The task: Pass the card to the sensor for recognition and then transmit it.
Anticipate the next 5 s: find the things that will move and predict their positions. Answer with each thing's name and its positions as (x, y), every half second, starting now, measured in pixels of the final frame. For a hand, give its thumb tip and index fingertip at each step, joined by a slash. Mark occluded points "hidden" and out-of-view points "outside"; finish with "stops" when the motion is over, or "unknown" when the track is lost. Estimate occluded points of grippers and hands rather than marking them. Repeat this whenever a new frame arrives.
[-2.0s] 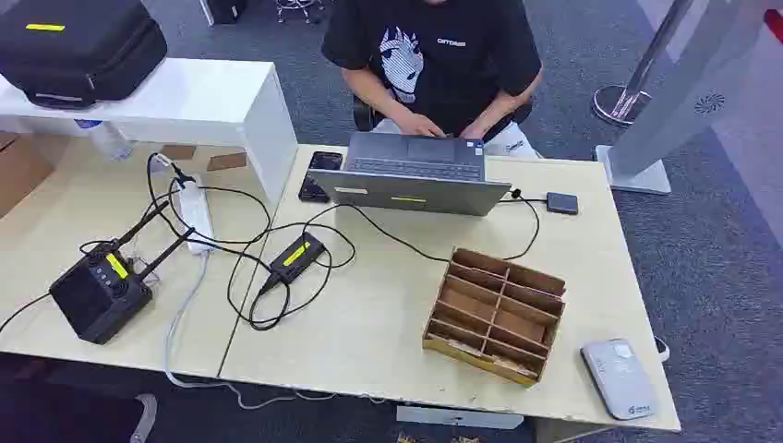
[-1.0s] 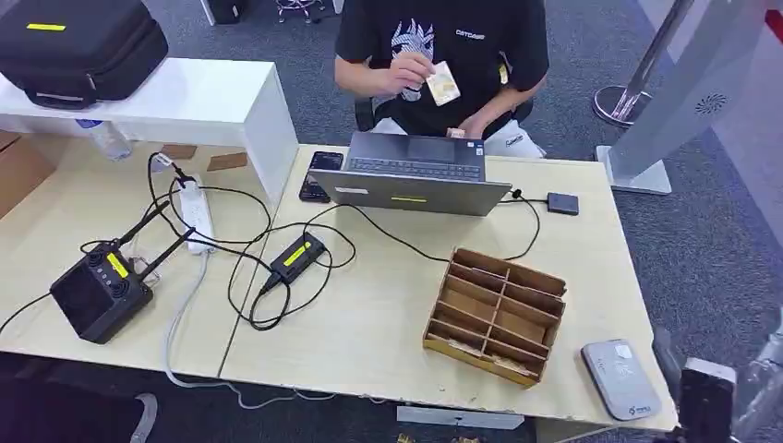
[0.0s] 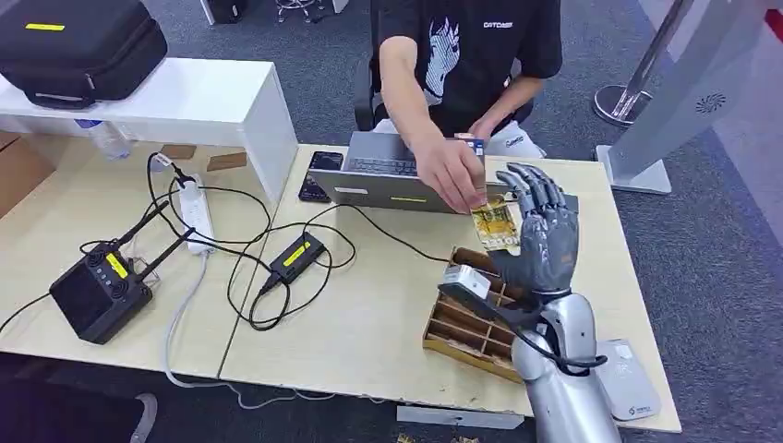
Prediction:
yellow printed card: (495, 224) (462, 220) (515, 270) (626, 318) (629, 339) (618, 323) (514, 240) (440, 203) (402, 98) hidden hidden
robot hand: (493, 252)/(498, 174) (460, 230)/(459, 202) (510, 273)/(510, 254) (614, 316)/(625, 303) (620, 339)/(629, 326) (611, 326)/(619, 311) (509, 242)/(513, 225) (439, 210)/(436, 187) (409, 267)/(415, 193) (448, 343)/(491, 254) (483, 372)/(523, 289)
human hand on the left: (476, 196)/(485, 199) (432, 138)/(437, 144) (427, 95)/(426, 103) (431, 124)/(419, 134) (434, 119)/(424, 134) (434, 117)/(427, 134) (428, 118)/(435, 128) (417, 176)/(418, 190) (399, 92)/(404, 106) (429, 117)/(426, 126) (440, 126)/(435, 136)
human hand on the right: (462, 136)/(472, 141) (459, 134)/(468, 140) (448, 131)/(456, 137) (433, 129)/(441, 136) (430, 124)/(435, 135) (431, 124)/(436, 135) (445, 130)/(452, 138) stops

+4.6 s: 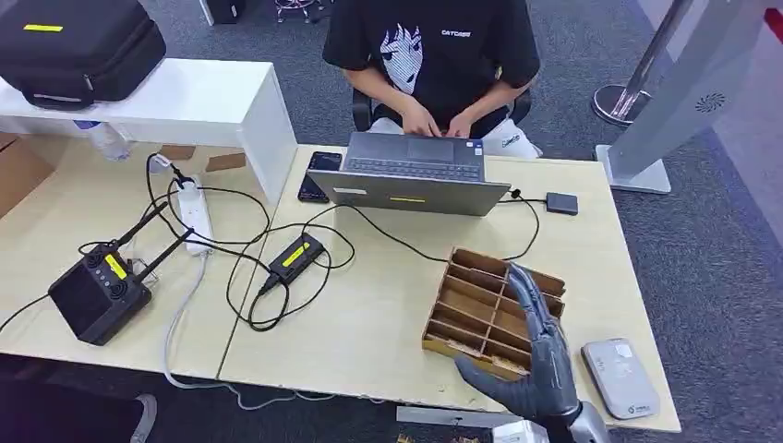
yellow printed card: (511, 366) (511, 366) (513, 363) (518, 353) (514, 351) (510, 351) (510, 351) (510, 350) (515, 340) (529, 318) (543, 296)
robot hand: (459, 359)/(510, 268) (489, 375)/(526, 295) (516, 383)/(535, 322) (524, 363)/(521, 344) (522, 362)/(528, 334) (517, 371)/(541, 306) (513, 370)/(532, 312) (507, 361)/(513, 329) (511, 347)/(511, 333) (522, 327)/(523, 313) (532, 306)/(535, 294)
human hand on the left: (438, 130)/(432, 137) (441, 126)/(435, 136) (443, 122)/(438, 135) (443, 122)/(439, 135) (443, 122)/(439, 135) (443, 122)/(439, 135) (443, 122)/(439, 135) (443, 122)/(439, 135) (442, 123)/(441, 132) (442, 124)/(444, 127) (441, 126)/(447, 121)

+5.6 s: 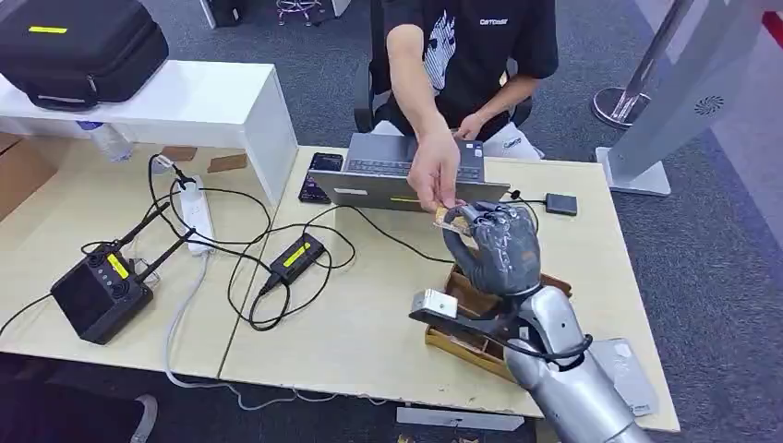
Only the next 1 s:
yellow printed card: (455, 221) (409, 140) (440, 130)
robot hand: (448, 230)/(447, 215) (429, 269)/(442, 196) (505, 322)/(593, 274)
human hand on the left: (434, 206)/(449, 206) (394, 136)/(403, 131) (432, 122)/(428, 130)

